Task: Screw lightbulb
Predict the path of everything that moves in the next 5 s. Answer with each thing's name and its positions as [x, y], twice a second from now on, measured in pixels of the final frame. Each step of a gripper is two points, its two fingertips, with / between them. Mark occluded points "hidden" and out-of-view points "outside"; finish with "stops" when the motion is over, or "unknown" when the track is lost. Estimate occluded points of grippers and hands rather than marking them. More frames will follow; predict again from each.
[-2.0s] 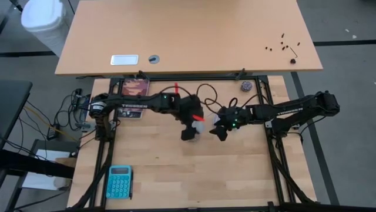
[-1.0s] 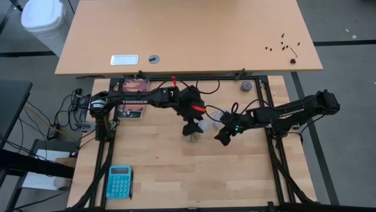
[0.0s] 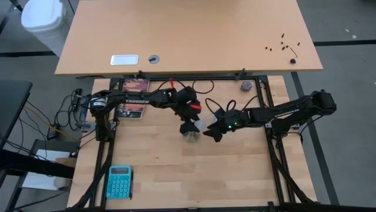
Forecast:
white light bulb: [199, 125] [199, 125] [199, 125] [198, 126] [198, 126] [197, 125] [197, 121] [197, 117] stops
round metal lamp base with socket: [192, 135] [192, 135] [192, 135] [196, 137] [197, 136] [197, 133] [197, 129] [197, 126] stops
bundled white power cord: [222, 120] [225, 120] [228, 120] stops
robot's left gripper: [200, 123]/[199, 131] [201, 122]/[200, 131] [200, 123]/[199, 131] [199, 123]/[198, 132] [198, 124]/[196, 133] [197, 121]/[196, 130] [197, 117]/[197, 127] [198, 108]/[198, 121] [198, 98]/[199, 113] [199, 102]/[202, 115] [193, 100]/[196, 115]
robot's right gripper: [203, 133]/[208, 127] [200, 132]/[204, 126] [198, 131]/[202, 126] [201, 128]/[204, 124] [201, 129]/[205, 124] [202, 128]/[205, 123] [202, 128]/[205, 122] [202, 127]/[205, 122] [203, 124]/[207, 120] [206, 123]/[211, 118] [208, 112]/[214, 106]

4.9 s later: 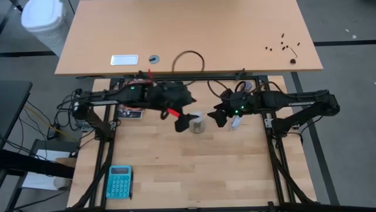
robot's left gripper: [196, 101]/[199, 116] [174, 105]/[176, 120] [169, 111]/[172, 124] [174, 108]/[177, 119] [173, 100]/[179, 110] [175, 105]/[179, 115] [174, 104]/[178, 114] [174, 106]/[179, 115] [175, 105]/[179, 115] [174, 105]/[178, 116] [178, 105]/[182, 116]
robot's right gripper: [208, 114]/[214, 107] [206, 115]/[212, 109] [199, 118]/[208, 112] [205, 116]/[213, 107] [208, 115]/[213, 105] [213, 109]/[219, 101] [213, 119]/[218, 111] [213, 120]/[219, 111] [215, 124]/[221, 116] stops

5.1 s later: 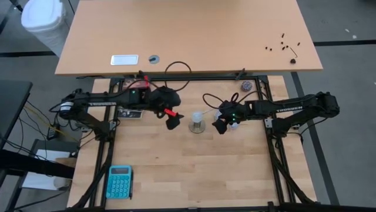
robot's left gripper: [179, 105]/[183, 116] [184, 108]/[185, 120] [193, 110]/[193, 122] [194, 109]/[194, 121] [192, 109]/[191, 121] [190, 112]/[188, 124] [194, 110]/[192, 122] [193, 112]/[191, 124] [197, 112]/[193, 123] [198, 114]/[196, 125] [199, 114]/[196, 126]
robot's right gripper: [212, 124]/[218, 118] [212, 126]/[217, 118] [206, 124]/[211, 116] [206, 125]/[208, 116] [196, 128]/[199, 118] stops

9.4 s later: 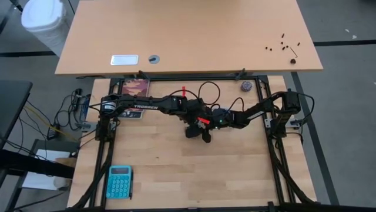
robot's right gripper: [192, 129]/[193, 121] [193, 130]/[194, 119] [200, 134]/[200, 123] [196, 132]/[197, 122] [196, 137]/[197, 127] [195, 131]/[198, 122] [195, 130]/[198, 121] [195, 130]/[197, 121] [198, 129]/[200, 119] stops

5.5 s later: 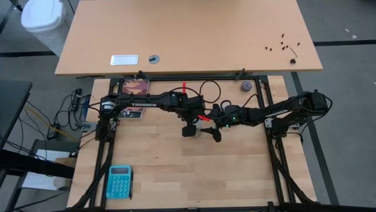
robot's right gripper: [200, 129]/[201, 118] [200, 128]/[201, 117] [200, 128]/[201, 118] [201, 128]/[202, 118] [204, 129]/[205, 119] [207, 122]/[209, 112] [199, 124]/[199, 114] [198, 122]/[197, 112] [201, 124]/[200, 114] [200, 120]/[199, 111] [201, 123]/[200, 116]

